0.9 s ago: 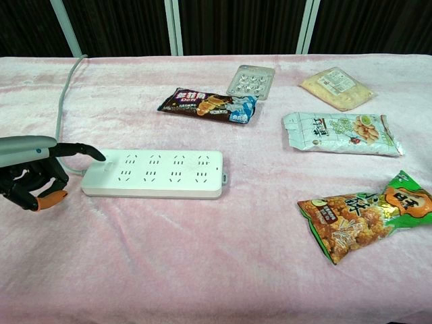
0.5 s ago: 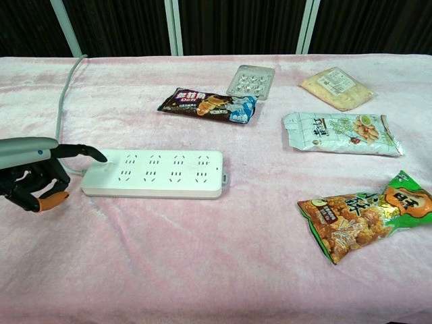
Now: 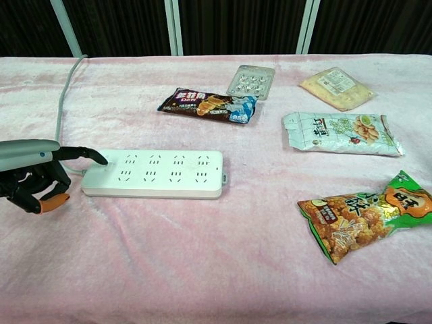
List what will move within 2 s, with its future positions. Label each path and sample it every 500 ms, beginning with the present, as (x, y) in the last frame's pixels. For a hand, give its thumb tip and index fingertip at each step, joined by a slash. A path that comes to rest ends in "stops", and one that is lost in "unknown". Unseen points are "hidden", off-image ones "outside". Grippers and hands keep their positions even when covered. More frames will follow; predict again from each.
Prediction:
robot hand: (68, 196)/(107, 163) (70, 198)/(107, 165) (72, 198)/(110, 167) (67, 172)/(102, 136) outside

